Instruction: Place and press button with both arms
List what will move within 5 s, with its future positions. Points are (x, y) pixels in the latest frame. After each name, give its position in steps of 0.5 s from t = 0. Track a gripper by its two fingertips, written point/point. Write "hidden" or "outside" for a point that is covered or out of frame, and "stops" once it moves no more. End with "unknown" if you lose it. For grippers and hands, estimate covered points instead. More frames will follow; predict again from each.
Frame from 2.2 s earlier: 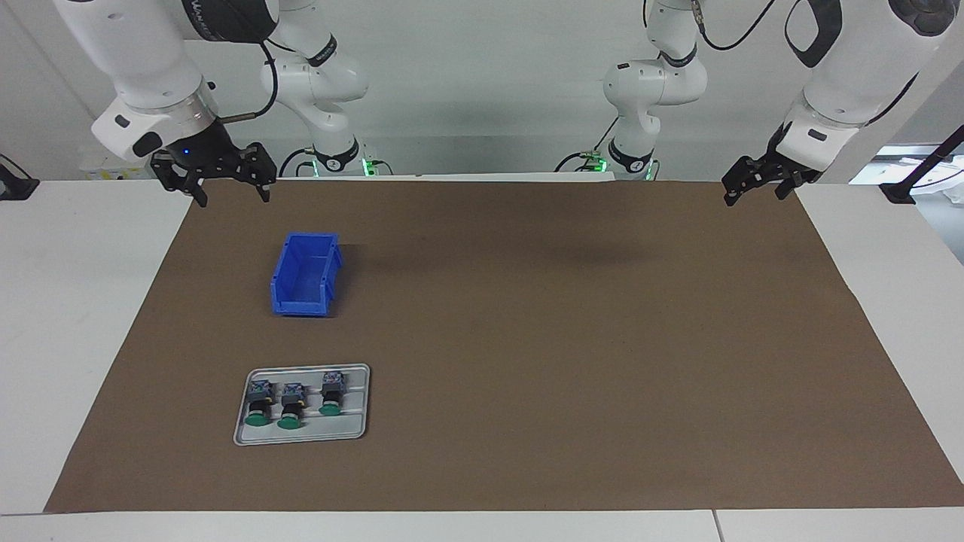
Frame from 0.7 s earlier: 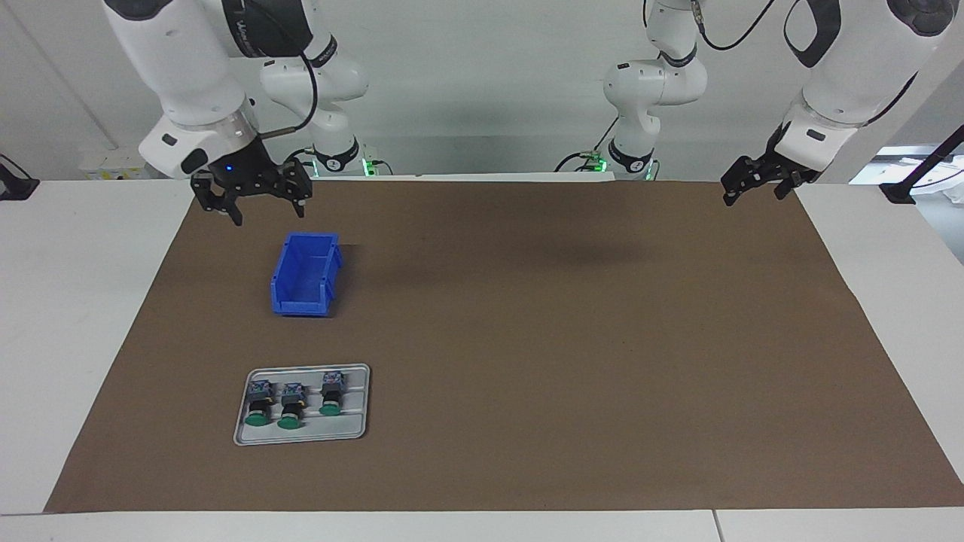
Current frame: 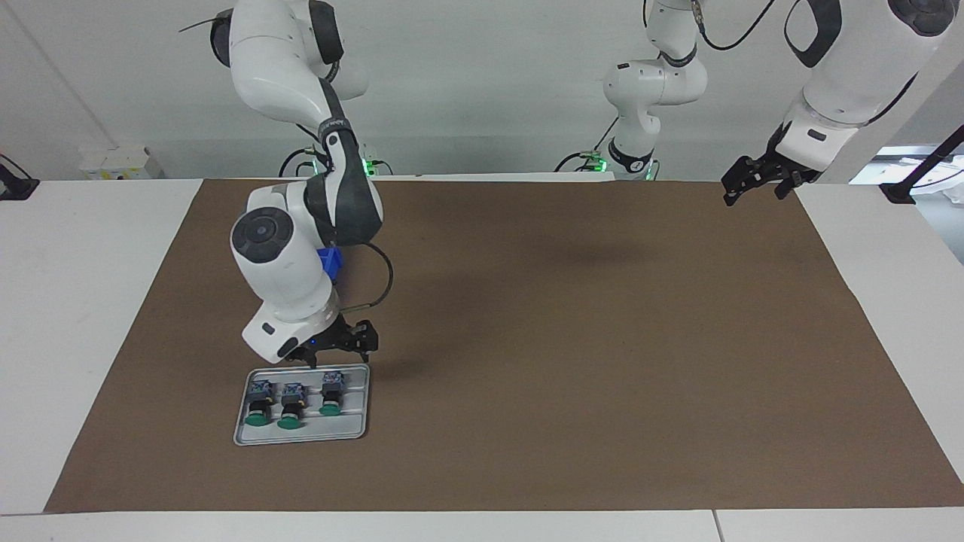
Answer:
green-capped push button: (333, 393) (333, 393) (333, 393) (333, 393) (352, 378) (425, 319) (488, 276) (523, 275) (528, 283) stops
robot's right gripper: (315, 364)/(364, 358) (314, 390)/(360, 385) (309, 400)/(351, 395) (315, 400)/(352, 396) (327, 396)/(346, 393) (381, 332)/(401, 332) (482, 272)/(499, 280) (520, 270)/(527, 284) (518, 280)/(522, 294) (519, 276)/(525, 301) (508, 265)/(521, 299)

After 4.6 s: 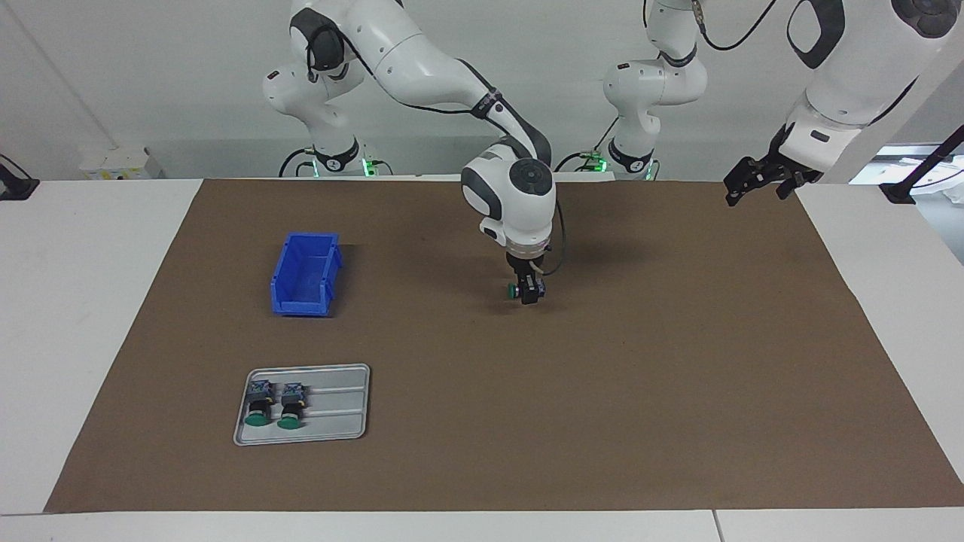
robot's left gripper: (734, 201)/(780, 194) (734, 202)/(779, 192) (724, 204)/(767, 192) (689, 213)/(725, 191) (637, 245)/(658, 213) (580, 284)/(586, 246) (546, 294)/(546, 258) (524, 300)/(523, 266) (523, 303)/(521, 270) (519, 297)/(518, 280) (519, 296)/(518, 284)
robot's right gripper: (518, 275)/(525, 303) (499, 264)/(514, 298) (389, 262)/(422, 290) (253, 242)/(303, 250) (206, 205)/(260, 208) (207, 205)/(261, 207) (198, 201)/(252, 204) stops

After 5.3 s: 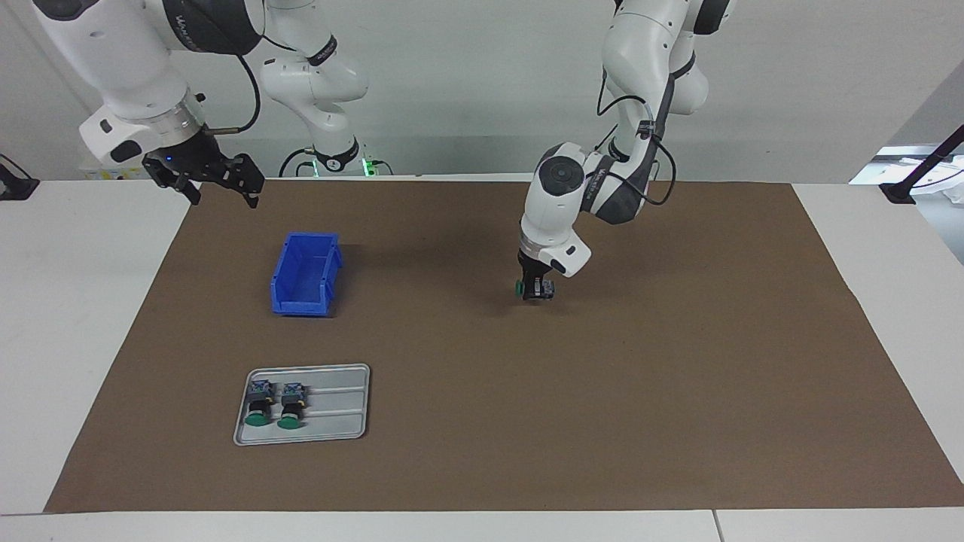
robot's left gripper: (529, 299)/(527, 287) (540, 300)/(538, 288) (541, 301)/(540, 288) (550, 295)/(549, 283) (545, 294)/(542, 282) (536, 301)/(532, 290) (527, 301)/(524, 290) (526, 302)/(522, 291) (518, 301)/(514, 290) stops

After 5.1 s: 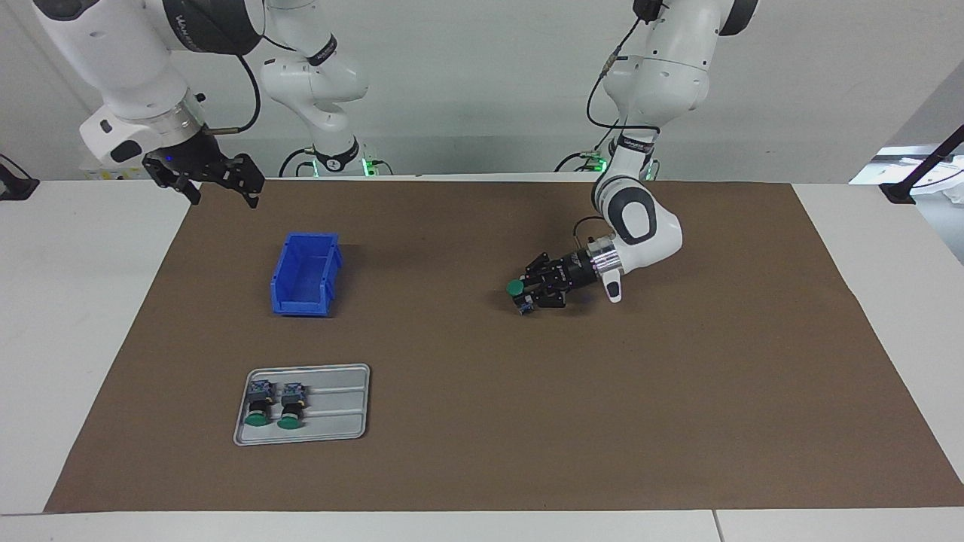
robot's left gripper: (516, 302)/(513, 292) (517, 303)/(514, 292) (520, 307)/(515, 290) (527, 312)/(518, 288) (532, 316)/(520, 285) (530, 310)/(517, 280) (530, 301)/(516, 273) (536, 292)/(521, 268) (537, 285)/(528, 263) (538, 277)/(534, 256) (565, 274)/(572, 252)

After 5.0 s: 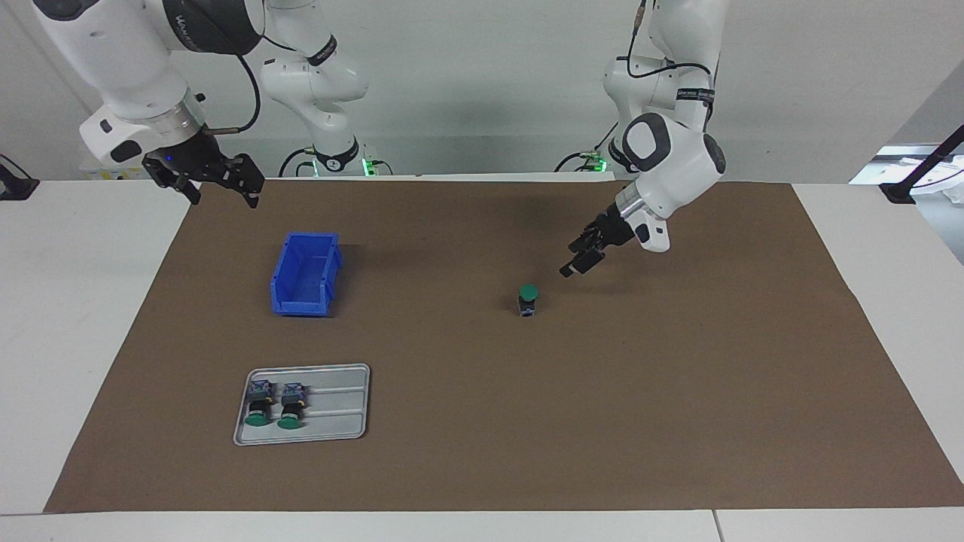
robot's left gripper: (564, 274)/(571, 252) (582, 265)/(600, 246) (557, 267)/(564, 263) (535, 284)/(536, 284) (537, 291)/(537, 291) (534, 296)/(534, 296) (532, 298)/(532, 298) (532, 298)/(533, 298) (545, 294)/(559, 287) (618, 280)/(654, 264) (720, 249)/(761, 238)
robot's right gripper: (199, 200)/(253, 204) (199, 200)/(253, 204) (199, 200)/(253, 204) (199, 200)/(253, 204) (199, 200)/(253, 204) (199, 200)/(253, 204) (199, 200)/(253, 204) (199, 200)/(253, 204) (199, 200)/(252, 204) (241, 209)/(296, 206) (413, 249)/(465, 247)

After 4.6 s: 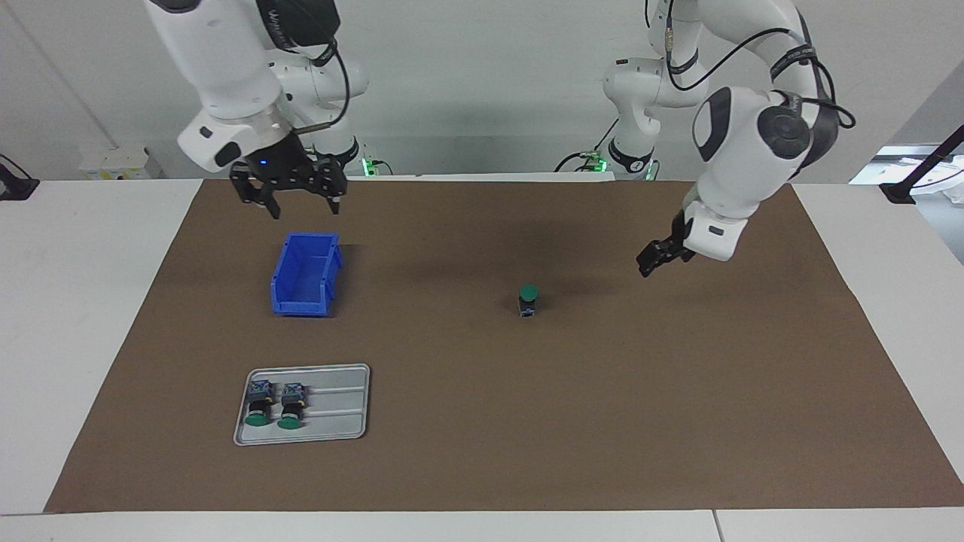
green-capped push button: (527, 301) (527, 301) (527, 301) (527, 301) (527, 301) (527, 301) (509, 299) (360, 281) (293, 259) (298, 264) (301, 274)
robot's left gripper: (649, 272)/(686, 258) (729, 240)/(770, 229) (746, 209)/(792, 202) (754, 207)/(800, 200) stops
robot's right gripper: (281, 215)/(335, 211) (455, 264)/(505, 263) (508, 298)/(552, 296) (508, 314)/(548, 309) (515, 309)/(550, 302) (517, 310)/(538, 307) (502, 307)/(519, 306) (341, 284)/(360, 282) (287, 265)/(305, 264) (292, 270)/(308, 268) (295, 284)/(311, 283)

